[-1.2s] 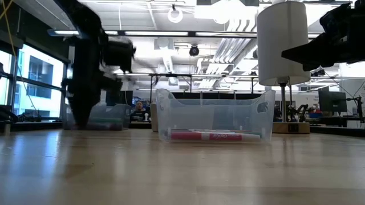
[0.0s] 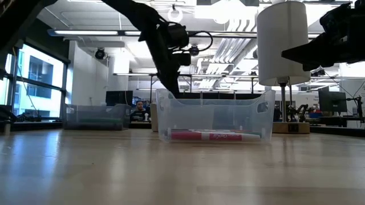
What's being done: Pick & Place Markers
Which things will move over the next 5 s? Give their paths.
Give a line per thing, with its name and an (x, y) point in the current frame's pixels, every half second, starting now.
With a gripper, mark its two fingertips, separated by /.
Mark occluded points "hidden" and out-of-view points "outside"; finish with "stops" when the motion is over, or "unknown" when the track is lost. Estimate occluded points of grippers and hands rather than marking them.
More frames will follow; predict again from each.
robot's left gripper: (176, 97)/(177, 97) (180, 60)/(180, 58) (137, 47)/(137, 46) (90, 32)/(90, 32) (72, 39)/(72, 39) (82, 51)/(82, 51) (91, 51)/(91, 51) (93, 59)/(93, 59) stops

